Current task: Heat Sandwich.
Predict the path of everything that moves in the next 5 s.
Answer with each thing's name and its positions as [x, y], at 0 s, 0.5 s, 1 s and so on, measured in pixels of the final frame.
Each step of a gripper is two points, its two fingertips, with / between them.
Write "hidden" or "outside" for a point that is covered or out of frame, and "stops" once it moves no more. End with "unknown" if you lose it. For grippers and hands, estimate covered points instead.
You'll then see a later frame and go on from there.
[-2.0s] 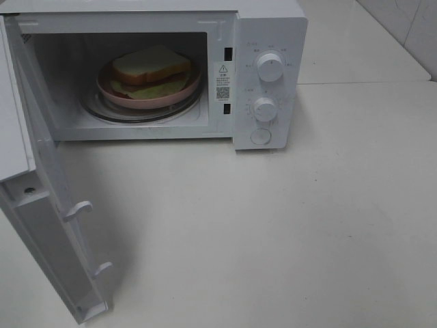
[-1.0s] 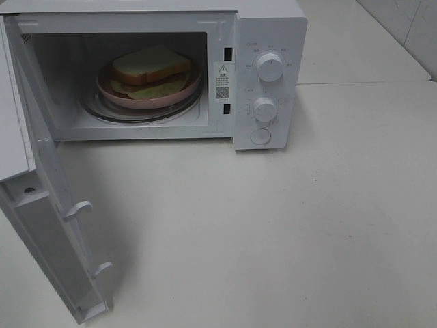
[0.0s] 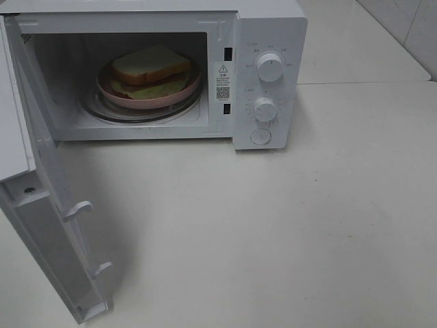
microwave door: [41, 160] [41, 160] [41, 160] [41, 160] [41, 160] [41, 160] [44, 159] [66, 148] [100, 123] [123, 99] [127, 92]
left gripper: outside outside outside outside outside outside outside [10, 89]/[12, 94] [54, 91]/[57, 95] [98, 67]/[101, 70] [121, 52]/[125, 54]

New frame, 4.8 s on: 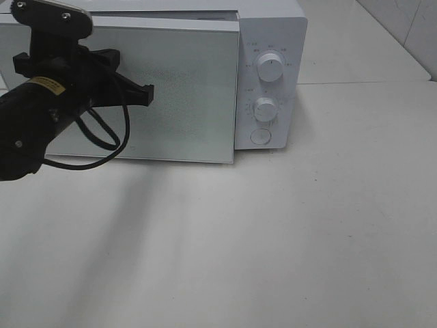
left gripper: [114, 54]/[118, 57] [132, 48]/[137, 50] [131, 52]/[135, 55] [138, 63]/[141, 66] [144, 74]/[147, 78] [147, 75]/[150, 79] [150, 72]/[153, 76] [169, 59]/[173, 62] [114, 66]/[119, 70] [59, 73]/[64, 77] outside

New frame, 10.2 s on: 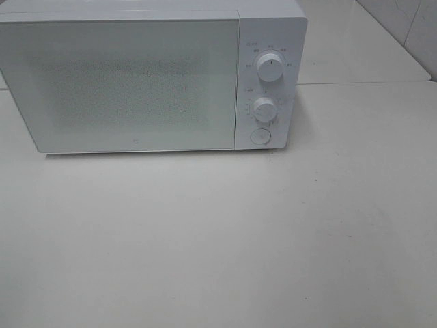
right gripper: outside outside outside outside [302, 75]/[358, 55] [267, 96]/[320, 80] [249, 106]/[301, 97] [240, 112]/[292, 107] [240, 114]/[289, 111] [243, 115]/[291, 112] [247, 115]/[292, 113]

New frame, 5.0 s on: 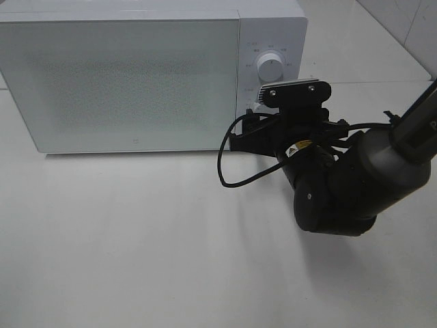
right gripper: [247, 115]/[292, 113] [242, 109]/[287, 107] [244, 113]/[285, 110] [253, 112]/[276, 109] [253, 110]/[276, 111] [260, 104]/[269, 117] [267, 99]/[269, 121] [276, 98]/[276, 121] [292, 102]/[293, 126] [317, 115]/[328, 139] [331, 111]/[346, 135]

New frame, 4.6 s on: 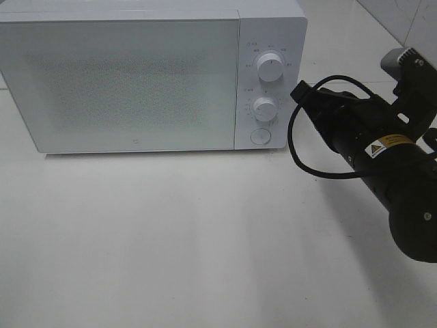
right gripper: [322, 118]/[335, 141] [334, 110]/[349, 133] [345, 101]/[363, 124] [356, 92]/[377, 115] [396, 83]/[411, 77] outside outside outside outside outside outside

